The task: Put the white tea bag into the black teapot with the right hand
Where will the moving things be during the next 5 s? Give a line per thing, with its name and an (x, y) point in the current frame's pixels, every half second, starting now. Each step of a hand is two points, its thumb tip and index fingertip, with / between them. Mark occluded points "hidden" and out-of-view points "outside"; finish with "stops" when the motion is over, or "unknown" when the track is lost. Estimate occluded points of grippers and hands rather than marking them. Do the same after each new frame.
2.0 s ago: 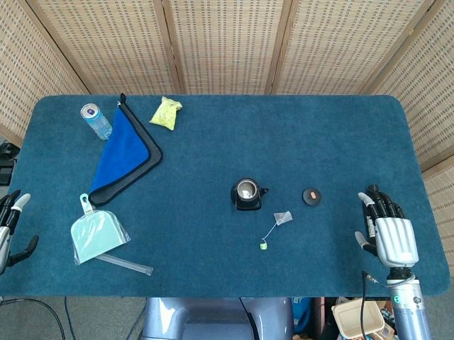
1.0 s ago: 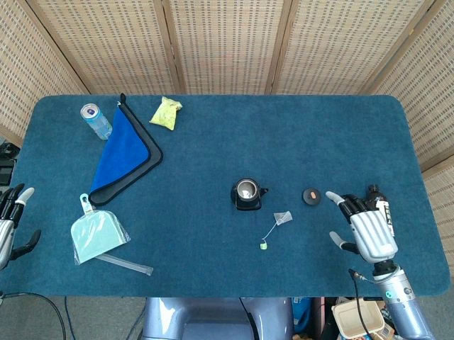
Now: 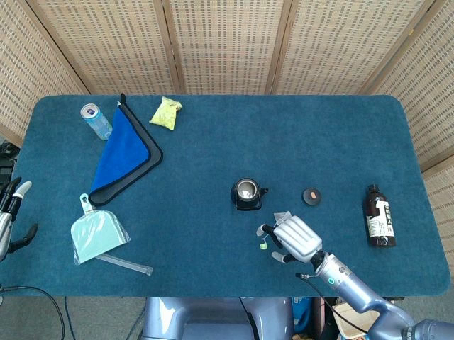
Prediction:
right robot hand: (273, 254)/(258, 234) (272, 254)/(262, 241) (268, 251)/(260, 239) (266, 248)/(260, 239) (269, 250)/(263, 242) (270, 251)/(265, 244) (268, 254)/(263, 245) (267, 255)/(263, 247) (266, 254)/(264, 249) (266, 254)/(265, 251) (268, 246)/(268, 244)

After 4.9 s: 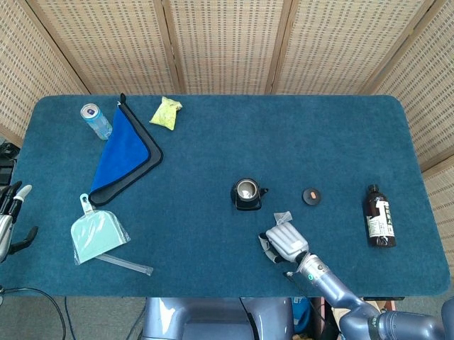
white tea bag: (281, 220) (280, 218) (275, 216) (265, 209) (270, 197) (260, 190) (262, 190) (257, 190) (251, 188) stops
left robot hand: (36, 227)/(31, 186) (41, 229)/(36, 188) (44, 230)/(39, 189) (42, 231)/(38, 189) (41, 231)/(36, 190) (40, 232)/(36, 191) (40, 232)/(35, 192) (38, 234)/(33, 193) (37, 235)/(31, 195) (36, 235)/(29, 195) (35, 236)/(28, 196)
right robot hand: (267, 251)/(267, 249) (272, 225)/(272, 223) (276, 206)/(275, 203) (276, 196)/(276, 194) (274, 186)/(273, 183) (272, 174)/(272, 171) (267, 173)/(266, 170) (260, 175)/(260, 172) (254, 177)/(253, 174) (245, 175)/(244, 173) (242, 175)/(239, 170)

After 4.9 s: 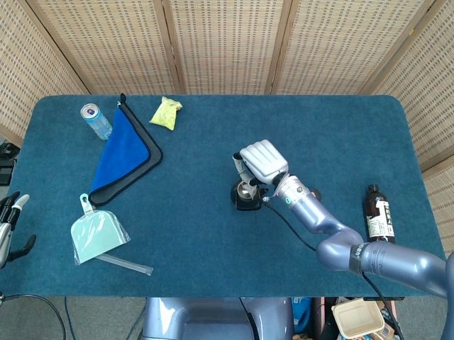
right robot hand: (241, 174)/(240, 171) (245, 180)/(233, 166) (250, 183)/(232, 166) (253, 195)/(241, 181) (251, 202)/(242, 188) (249, 204)/(242, 190) (251, 205)/(246, 189) (249, 204)/(245, 189) (250, 202)/(245, 185) (267, 192)/(257, 168) (297, 184)/(295, 156)

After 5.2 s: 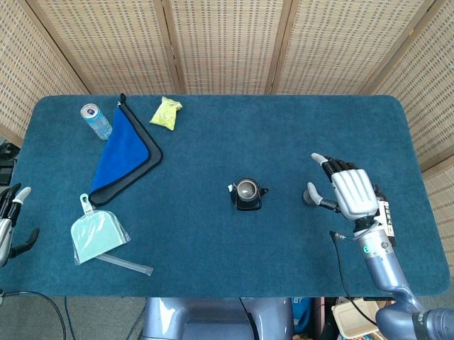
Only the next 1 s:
right robot hand: (309, 184)/(313, 155) (325, 209)/(340, 172) (336, 219)/(354, 184)

